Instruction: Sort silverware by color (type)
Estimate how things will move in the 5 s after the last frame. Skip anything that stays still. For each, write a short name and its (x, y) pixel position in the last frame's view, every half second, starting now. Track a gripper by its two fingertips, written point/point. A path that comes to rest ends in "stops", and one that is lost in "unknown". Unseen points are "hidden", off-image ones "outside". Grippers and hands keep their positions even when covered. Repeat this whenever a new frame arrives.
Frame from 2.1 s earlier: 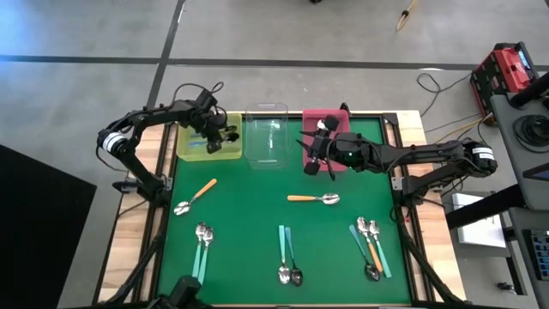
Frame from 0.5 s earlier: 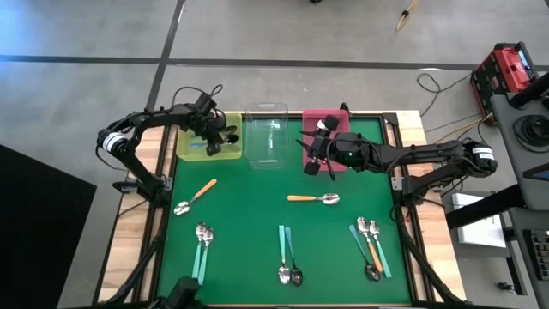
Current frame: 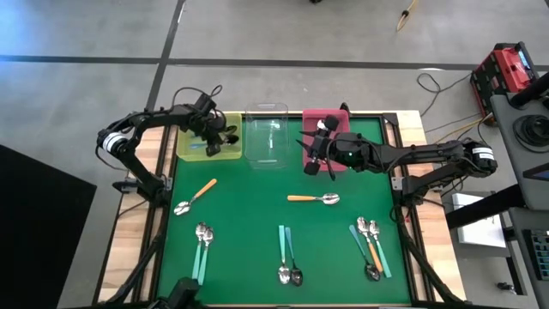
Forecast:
robot's left gripper: (222, 143)/(223, 143) (222, 144)/(222, 144) (222, 144)/(222, 144) (222, 143)/(223, 144) (220, 142)/(220, 142) (220, 140)/(221, 143) (221, 135)/(222, 139) (221, 122)/(223, 126) (232, 123)/(233, 127) stops
robot's right gripper: (296, 139)/(299, 133) (296, 139)/(299, 133) (296, 139)/(299, 133) (296, 139)/(299, 133) (296, 139)/(299, 133) (296, 139)/(299, 133) (296, 139)/(299, 133) (296, 139)/(299, 133) (290, 153)/(292, 149) (286, 187)/(288, 183) (299, 216)/(302, 211)

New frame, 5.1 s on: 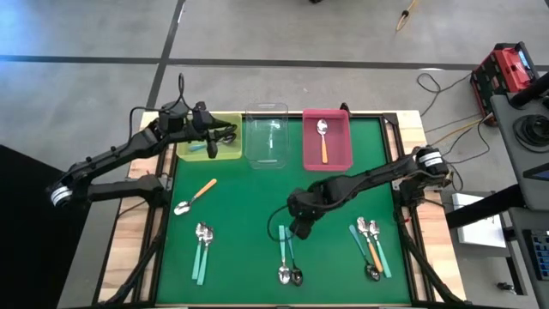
robot's left gripper: (231, 125)/(233, 130) (235, 131)/(236, 136) (236, 136)/(237, 141) (246, 180)/(244, 185) (260, 204)/(257, 210) (273, 223)/(269, 227) (279, 235)/(273, 240) (284, 237)/(274, 244) (284, 242)/(275, 248) stops
robot's right gripper: (301, 223)/(304, 218) (326, 238)/(330, 233) (334, 244)/(338, 239) (334, 245)/(337, 240) (328, 238)/(331, 232) (319, 217)/(322, 211) (314, 211)/(316, 205) (308, 214)/(309, 208) (302, 217)/(302, 210) stops

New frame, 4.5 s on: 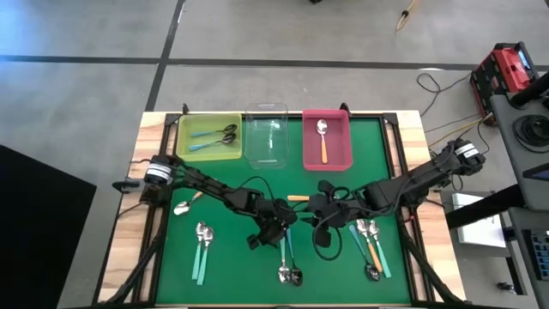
silver spoon with mint handle: (283, 257) (283, 256) (280, 253) (277, 234) (271, 186) (258, 149) (262, 144) (260, 142) stops
robot's left gripper: (287, 243)/(279, 248) (285, 244)/(278, 248) (280, 245)/(278, 246) (273, 231)/(271, 233) (265, 183)/(265, 185) (251, 151)/(253, 154) (257, 146)/(259, 149) (252, 143)/(255, 145) stops
robot's right gripper: (301, 219)/(302, 213) (302, 220)/(303, 213) (302, 220)/(303, 213) (302, 211)/(304, 205) (298, 200)/(300, 193) (286, 176)/(289, 171) (276, 153)/(280, 148) (269, 142)/(273, 138) (267, 139)/(272, 135) (269, 129)/(276, 124) (268, 128)/(271, 125)

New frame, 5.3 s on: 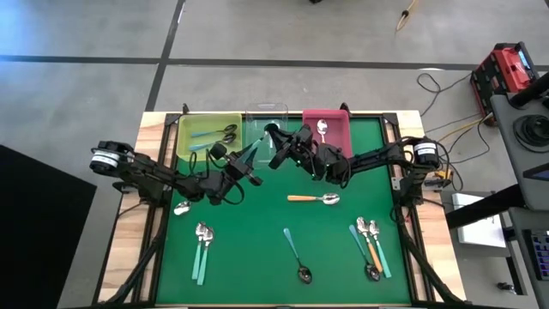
silver spoon with mint handle: (258, 142) (260, 141) (262, 137) (264, 120) (262, 114) (263, 118) (264, 125) (265, 132) (265, 135) stops
robot's left gripper: (254, 145)/(257, 148) (250, 141)/(260, 151) (239, 136)/(250, 148) (226, 143)/(232, 157) (220, 137)/(223, 148) (217, 115)/(220, 121) (214, 112)/(217, 117) stops
robot's right gripper: (270, 127)/(270, 126) (270, 126)/(270, 126) (270, 122)/(270, 122) (265, 108)/(265, 108) (264, 100)/(264, 100) (261, 100)/(261, 100) (258, 114)/(258, 114) (261, 117)/(261, 117) stops

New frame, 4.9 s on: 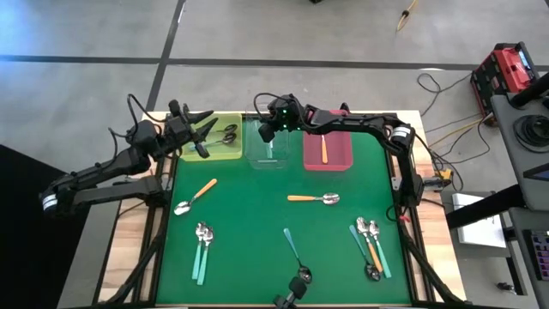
robot's left gripper: (214, 112)/(217, 117) (214, 112)/(217, 117) (214, 112)/(217, 117) (214, 112)/(217, 117) (220, 113)/(223, 118) (245, 122)/(245, 124) (261, 130)/(261, 130) (267, 136)/(267, 136) stops
robot's right gripper: (264, 119)/(264, 119) (264, 119)/(264, 119) (264, 119)/(265, 118) (264, 119)/(265, 118) (271, 116)/(272, 114) (287, 119)/(288, 117) (303, 124)/(304, 122) stops

